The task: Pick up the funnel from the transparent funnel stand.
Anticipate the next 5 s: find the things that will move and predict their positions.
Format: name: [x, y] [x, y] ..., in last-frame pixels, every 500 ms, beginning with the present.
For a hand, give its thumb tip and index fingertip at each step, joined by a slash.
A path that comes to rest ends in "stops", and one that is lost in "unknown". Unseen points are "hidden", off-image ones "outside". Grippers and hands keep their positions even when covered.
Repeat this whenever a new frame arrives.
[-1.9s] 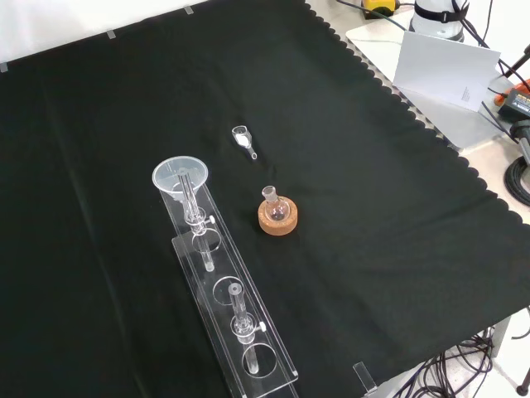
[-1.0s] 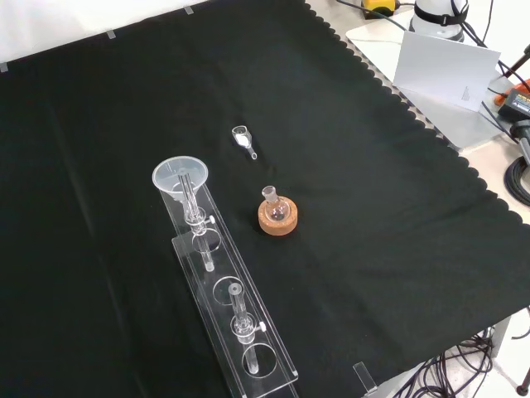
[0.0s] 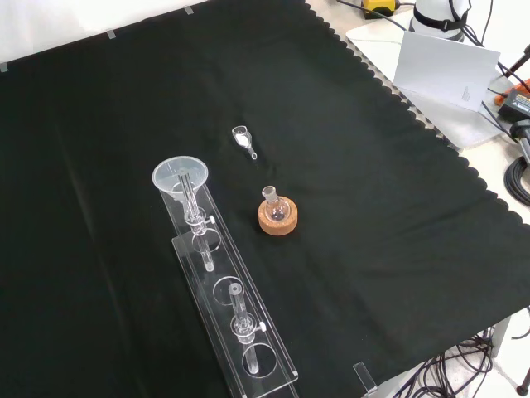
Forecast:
white five-fingered robot hand: outside outside [268, 71]/[166, 48] [266, 95]/[165, 75] [260, 125]/[161, 110] [245, 144]/[145, 132] [237, 161]/[141, 152] [236, 175]/[143, 170] [237, 186]/[145, 184] [233, 189]/[142, 186] [225, 187]/[135, 183]

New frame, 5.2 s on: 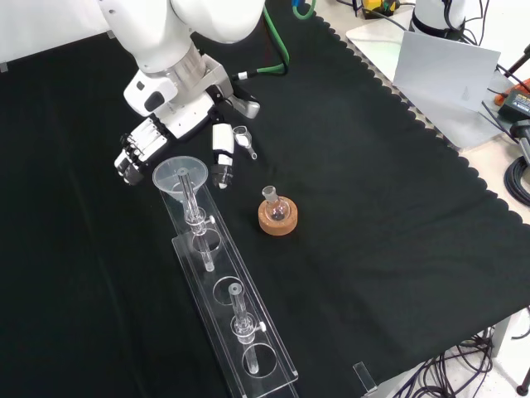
white five-fingered robot hand: [221, 187]/[132, 182] [218, 187]/[129, 181] [215, 188]/[126, 181] [215, 190]/[125, 185] [215, 191]/[127, 186] [219, 191]/[132, 186] [224, 194]/[136, 192] [228, 196]/[136, 196] [229, 198]/[138, 199] [226, 198]/[140, 200] [223, 198]/[141, 200]

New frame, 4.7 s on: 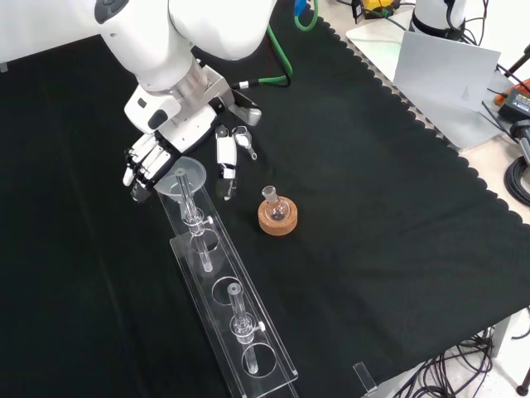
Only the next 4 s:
translucent plastic funnel: [179, 180] [180, 179] [182, 179] [183, 179] [183, 178] [185, 177] [185, 173] [183, 167] [181, 160]
white five-fingered robot hand: [224, 198]/[140, 201] [222, 197]/[141, 200] [219, 196]/[143, 199] [216, 195]/[143, 198] [215, 193]/[144, 195] [215, 190]/[146, 193] [216, 189]/[147, 191] [213, 183]/[145, 185] [210, 178]/[142, 179]

